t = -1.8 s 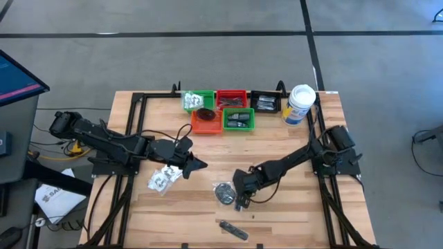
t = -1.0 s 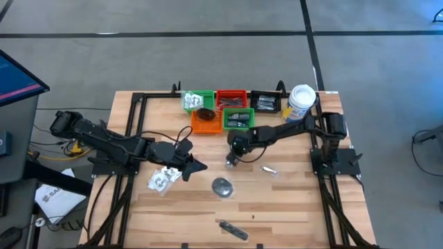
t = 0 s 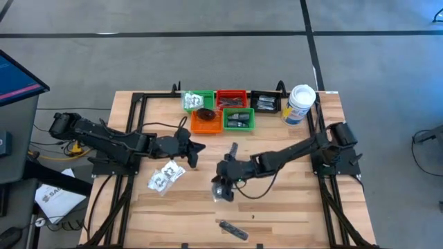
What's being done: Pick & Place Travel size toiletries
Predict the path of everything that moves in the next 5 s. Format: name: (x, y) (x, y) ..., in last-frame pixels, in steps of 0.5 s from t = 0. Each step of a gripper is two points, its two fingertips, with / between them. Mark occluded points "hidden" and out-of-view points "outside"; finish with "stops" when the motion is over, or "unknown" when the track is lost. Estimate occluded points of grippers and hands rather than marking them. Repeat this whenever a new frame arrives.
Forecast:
dark comb in clear wrapper: (234, 230) (234, 230) (234, 230) (236, 229) (248, 219) hidden (258, 199) (256, 194) (255, 193) (255, 193) hidden
robot's left gripper: (205, 146)/(205, 146) (208, 146)/(208, 146) (208, 154)/(208, 154) stops
robot's right gripper: (212, 181)/(212, 181) (219, 215)/(219, 215) (229, 225)/(229, 225) (237, 228)/(237, 228) (250, 218)/(250, 218) (269, 202)/(269, 202) (258, 200)/(258, 200) (257, 193)/(257, 193) (257, 193)/(257, 193) (258, 191)/(258, 191) (263, 193)/(263, 193)

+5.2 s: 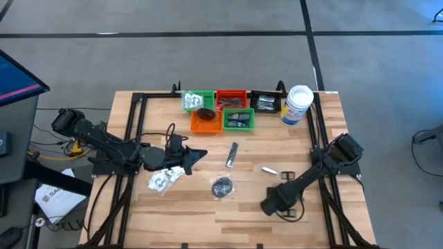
robot's left gripper: (207, 152)/(207, 152) (207, 152)/(207, 152) (207, 152)/(207, 152) (215, 166)/(215, 166) (233, 177)/(233, 177) (244, 167)/(244, 167) (243, 167)/(243, 167) (243, 162)/(243, 162) (241, 163)/(241, 163) (233, 170)/(233, 170) (232, 169)/(232, 169)
robot's right gripper: (289, 194)/(289, 194) (270, 187)/(270, 187) (247, 176)/(247, 176) (239, 156)/(239, 156) (246, 170)/(246, 170) (254, 180)/(254, 180) (259, 185)/(259, 185) (261, 189)/(261, 189) (261, 185)/(261, 185) (261, 181)/(261, 181) (256, 183)/(256, 183)

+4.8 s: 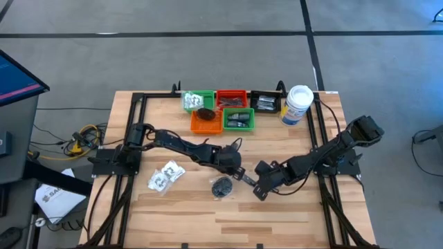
dark comb in clear wrapper: (248, 180) (248, 174) (248, 173) (247, 172) (245, 171) stops
robot's left gripper: (232, 170)/(232, 170) (234, 167)/(234, 167) (236, 164)/(236, 164) (241, 169)/(241, 169) (236, 175)/(236, 175) (236, 164)/(236, 164) (227, 169)/(227, 169) (210, 160)/(210, 160) (224, 161)/(224, 161) (232, 166)/(232, 167) (232, 167)/(232, 167)
robot's right gripper: (257, 183)/(257, 183) (257, 183)/(257, 183) (258, 185)/(258, 185) (246, 183)/(246, 183) (250, 178)/(250, 178) (252, 175)/(252, 175) (252, 177)/(252, 177) (252, 177)/(252, 177) (251, 176)/(251, 176) (256, 186)/(256, 186) (255, 183)/(255, 183)

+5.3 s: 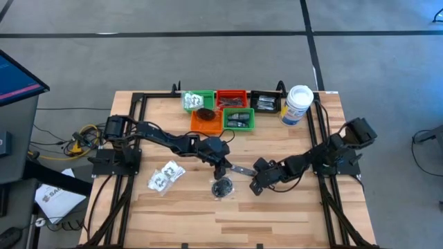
dark comb in clear wrapper: (243, 171) (241, 168) (242, 168) (242, 168) (242, 168) (241, 168) (236, 169) stops
round black item in clear wrapper: (222, 187) (222, 187) (222, 189) (219, 197) (217, 201) stops
robot's left gripper: (232, 167)/(232, 167) (231, 167)/(231, 167) (225, 188)/(225, 188) (229, 175)/(229, 175) (238, 174)/(238, 174) (230, 176)/(230, 176) (224, 174)/(224, 174) (227, 171)/(227, 171) (221, 173)/(221, 173) stops
robot's right gripper: (254, 178)/(254, 178) (251, 170)/(251, 170) (250, 174)/(250, 174) (256, 159)/(256, 159) (254, 165)/(254, 165) (253, 164)/(253, 164) (253, 165)/(253, 165) (249, 165)/(249, 162) (243, 171)/(244, 165) (242, 171)/(243, 163) (243, 168)/(244, 159)

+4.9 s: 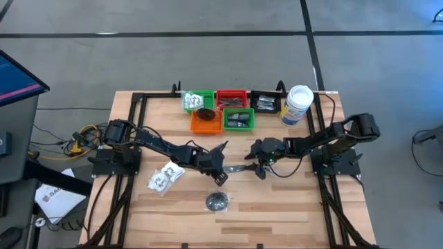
robot's right gripper: (243, 168)/(244, 160) (243, 169)/(244, 160) (243, 169)/(244, 160) (243, 169)/(244, 161) (244, 169)/(245, 161) (244, 169)/(245, 161) (244, 169)/(245, 161) (244, 171)/(245, 163) (241, 169)/(243, 163) (237, 183)/(237, 176) (239, 180)/(239, 179)

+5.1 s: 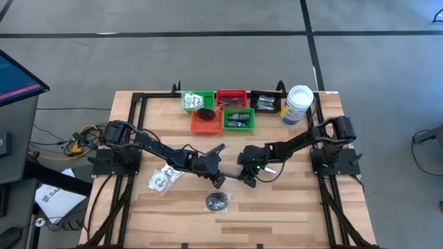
dark comb in clear wrapper: (233, 176) (239, 168) (242, 125) (236, 106) (233, 102) stops
robot's left gripper: (222, 174)/(222, 174) (226, 150)/(226, 150) (224, 138)/(224, 138) (222, 131)/(222, 131) (211, 121)/(211, 121) (202, 117)/(202, 117) stops
robot's right gripper: (239, 180)/(240, 180) (244, 170)/(244, 170) (239, 134)/(239, 134) (235, 102)/(235, 102) (234, 93)/(234, 93) (233, 96)/(233, 96) (234, 95)/(234, 94) (234, 97)/(234, 96) (234, 97)/(234, 95) (233, 96)/(234, 93) (223, 84)/(225, 81)

